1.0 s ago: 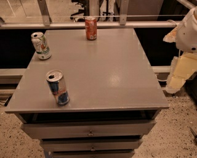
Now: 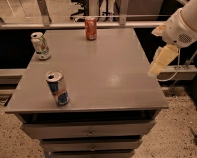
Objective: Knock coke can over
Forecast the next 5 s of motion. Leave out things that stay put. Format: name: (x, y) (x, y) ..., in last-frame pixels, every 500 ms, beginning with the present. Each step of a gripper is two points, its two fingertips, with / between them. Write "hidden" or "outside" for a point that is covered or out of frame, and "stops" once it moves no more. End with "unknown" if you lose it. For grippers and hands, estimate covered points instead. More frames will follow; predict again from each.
red coke can: (91, 28) (91, 28) (91, 28) (91, 28) (91, 28) (91, 28) (91, 28) (91, 28) (91, 28) (92, 28) (95, 26)
robot gripper: (151, 75)/(152, 33) (137, 61)/(144, 25) (122, 47)/(134, 16) (119, 46)/(132, 15) (112, 43)/(127, 13) (103, 39)/(121, 13) (93, 36)/(114, 14) (88, 35)/(108, 16) (83, 34)/(102, 18) (83, 32)/(99, 20) (88, 29)/(96, 22)

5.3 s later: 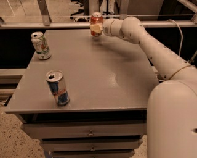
red coke can: (97, 25) (104, 18) (111, 11) (113, 18) (118, 31) (115, 42) (112, 49) (109, 52) (106, 52) (104, 54) (102, 56)
robot gripper: (91, 27)/(94, 23) (98, 22)/(100, 16) (105, 16)/(106, 10) (110, 26)/(110, 18) (117, 39)/(115, 31) (117, 50)/(113, 42) (115, 56)/(109, 48) (112, 60)/(106, 51) (110, 60)/(103, 52) (117, 61)/(103, 43) (124, 62)/(104, 35)

